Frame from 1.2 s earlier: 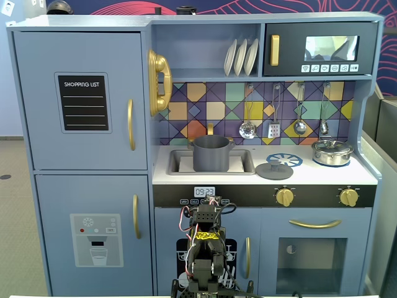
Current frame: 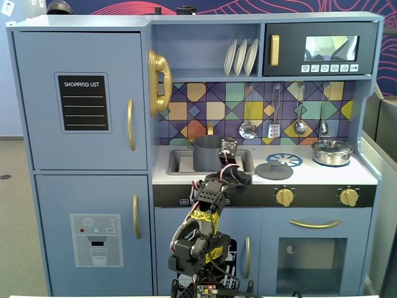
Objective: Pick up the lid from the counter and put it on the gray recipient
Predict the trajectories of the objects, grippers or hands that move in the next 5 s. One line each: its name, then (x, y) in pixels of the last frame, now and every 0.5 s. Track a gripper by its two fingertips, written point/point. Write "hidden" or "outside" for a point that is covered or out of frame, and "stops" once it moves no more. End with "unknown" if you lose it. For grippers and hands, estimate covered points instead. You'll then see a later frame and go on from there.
gray round lid: (274, 170) (274, 170) (274, 170) (274, 170) (276, 170) (279, 165) (267, 146) (237, 131) (213, 133) (213, 139) (212, 140)
black robot gripper: (234, 174)/(242, 175) (257, 174)/(267, 176) (270, 172)/(281, 174) (273, 168)/(284, 170) (274, 166)/(283, 168) (275, 160)/(281, 161) (264, 141)/(269, 142) (234, 126)/(240, 127) (209, 129)/(216, 129) (208, 134)/(215, 134) (207, 136)/(216, 136)

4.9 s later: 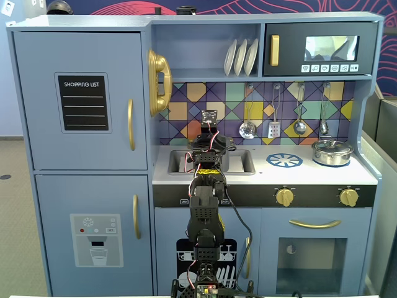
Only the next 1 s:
black robot gripper: (208, 136)/(215, 136) (205, 135)/(216, 135) (207, 170)/(217, 171)

